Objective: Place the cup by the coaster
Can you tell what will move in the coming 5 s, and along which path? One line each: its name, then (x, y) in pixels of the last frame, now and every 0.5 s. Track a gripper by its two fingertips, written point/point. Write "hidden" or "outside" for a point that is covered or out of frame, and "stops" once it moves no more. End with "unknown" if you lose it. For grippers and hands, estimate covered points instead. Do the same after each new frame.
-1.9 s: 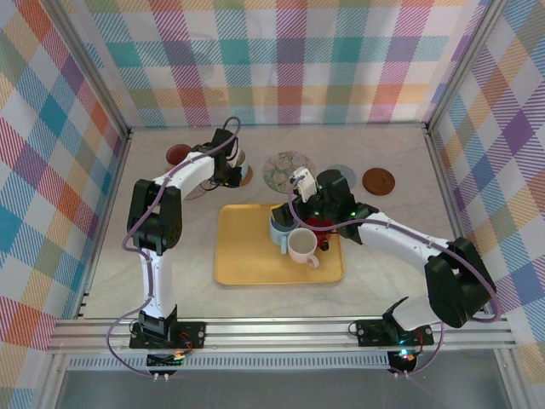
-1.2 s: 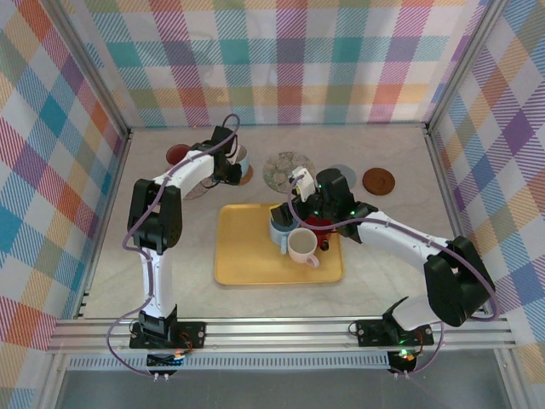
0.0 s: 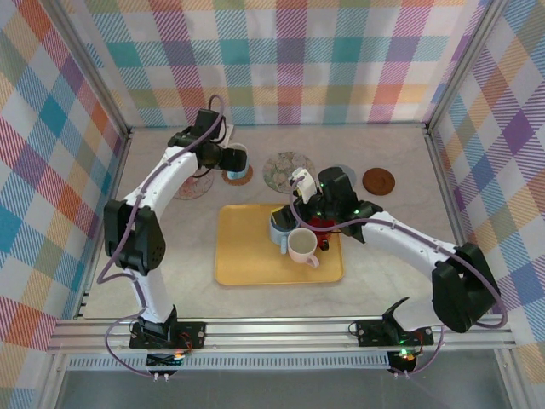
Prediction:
robot's left gripper: (219, 159)/(241, 163) (227, 155)/(255, 165) (228, 175)/(253, 190) (236, 196)/(256, 217) (235, 207)/(254, 228) (235, 211)/(254, 231) (237, 211)/(255, 231) (240, 217)/(257, 237) (241, 222)/(258, 243) stops
robot's right gripper: (273, 212)/(292, 194) (285, 215)/(305, 194) (305, 229)/(330, 213) (323, 242)/(352, 235) (323, 246)/(352, 243) (328, 241)/(357, 241) (325, 242)/(350, 242) (324, 245)/(341, 244) (321, 243)/(333, 241) (322, 245)/(329, 243) (323, 242)/(327, 240)

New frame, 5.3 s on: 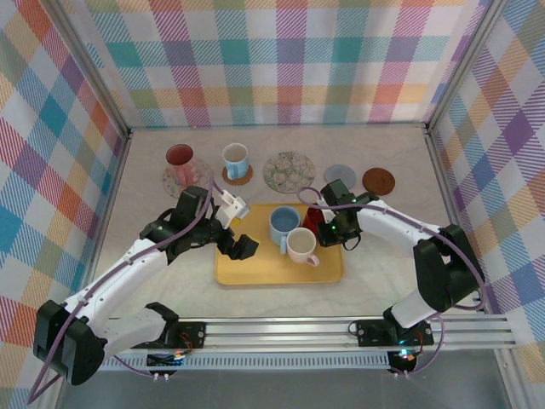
red mug: (317, 222) (315, 210) (313, 197) (311, 184) (303, 174) (296, 166) (295, 164) (293, 164) stops
robot's left gripper: (242, 222)/(259, 243) (243, 219)/(260, 240) (246, 209)/(265, 229) (251, 198)/(271, 218) (248, 187)/(270, 204) (245, 183)/(268, 198) (244, 181)/(268, 195) (242, 182)/(267, 196) (239, 184)/(264, 197) stops
robot's right gripper: (323, 242)/(327, 241) (324, 243)/(328, 242) (323, 229)/(327, 228) (318, 206)/(322, 205) (310, 189)/(314, 188) (302, 183)/(306, 182) (300, 180)/(304, 179) (298, 180)/(302, 178) (298, 180)/(301, 179) (294, 181)/(302, 177) (288, 180)/(307, 172)

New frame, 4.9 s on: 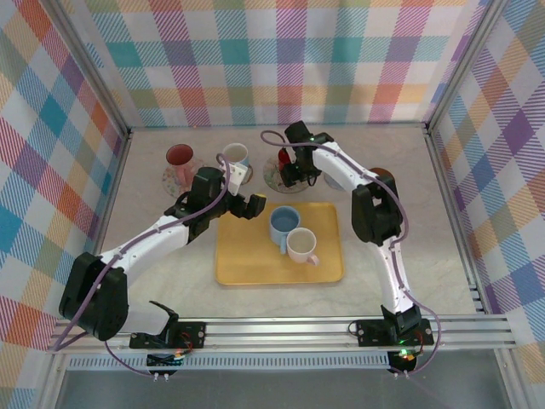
robot's left gripper: (237, 183)/(262, 197) (240, 180)/(264, 194) (241, 179)/(263, 199) (239, 200)/(259, 224) (238, 219)/(256, 242) (238, 226)/(256, 249) stops
robot's right gripper: (289, 182)/(305, 175) (285, 169)/(311, 159) (297, 185)/(323, 173) (305, 218)/(329, 201) (309, 244)/(333, 228) (305, 272)/(326, 254) (303, 267)/(319, 256) (302, 266)/(316, 257) (301, 267)/(313, 260) (304, 265)/(311, 260) (305, 264)/(309, 261)

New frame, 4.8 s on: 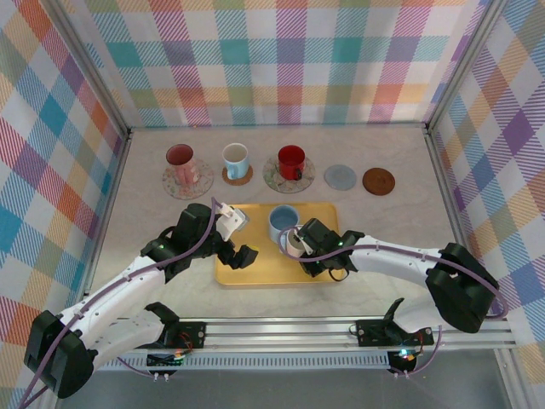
pale pink mug: (301, 244) (301, 244) (307, 242) (320, 218) (333, 194) (342, 177) (347, 169) stops
robot's left gripper: (238, 227)/(257, 249) (238, 227)/(257, 249) (239, 226)/(258, 248) (245, 209)/(265, 230) (252, 189)/(273, 210) (262, 181)/(283, 201) (264, 179)/(286, 196) stops
robot's right gripper: (305, 264)/(310, 261) (305, 264)/(309, 261) (313, 267)/(317, 264) (320, 252)/(325, 250) (332, 216)/(337, 215) (341, 195)/(346, 194) (346, 187)/(351, 187) (344, 184)/(348, 183) stops

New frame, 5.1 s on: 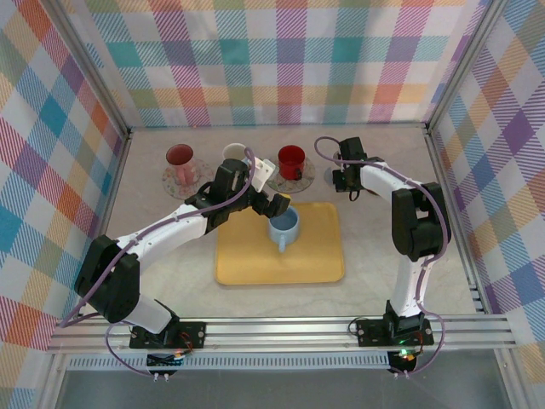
robot's left gripper: (266, 180)/(288, 198) (267, 180)/(289, 199) (268, 181)/(290, 199) (266, 175)/(289, 194) (257, 178)/(279, 202) (243, 206)/(262, 233) (233, 221)/(252, 247) stops
robot's right gripper: (342, 184)/(347, 184) (341, 183)/(349, 182) (339, 181)/(355, 181) (336, 172)/(365, 171) (322, 196)/(351, 191) (302, 217)/(331, 212) (288, 236)/(318, 232) (276, 243)/(305, 239) (280, 246)/(308, 242) (289, 247)/(318, 238) (294, 250)/(320, 240)

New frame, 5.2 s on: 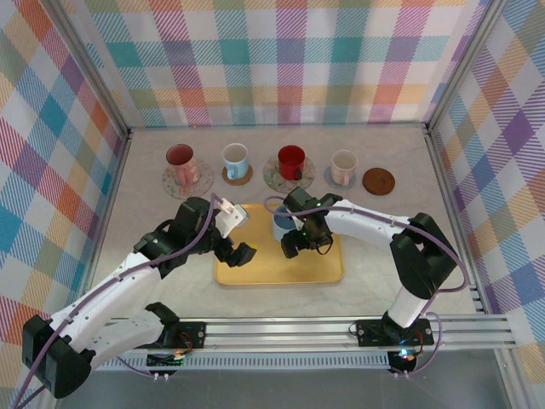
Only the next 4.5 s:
solid blue mug: (288, 223) (288, 223) (288, 223) (287, 223) (287, 222) (288, 221) (289, 213) (300, 190) (339, 173) (375, 170)
robot's left gripper: (235, 223)/(255, 247) (235, 227)/(254, 250) (234, 228)/(253, 252) (234, 228)/(253, 252) (234, 228)/(253, 252) (236, 224)/(256, 248) (236, 219)/(257, 241) (244, 201)/(266, 223) (261, 187)/(282, 209) (271, 184)/(291, 206)
robot's right gripper: (291, 252)/(314, 243) (289, 253)/(306, 247) (289, 250)/(300, 246) (290, 249)/(297, 247) (292, 247)/(297, 245) (293, 247)/(298, 245) (295, 238)/(301, 236) (305, 212)/(311, 210) (345, 196)/(351, 195) (378, 194)/(385, 194)

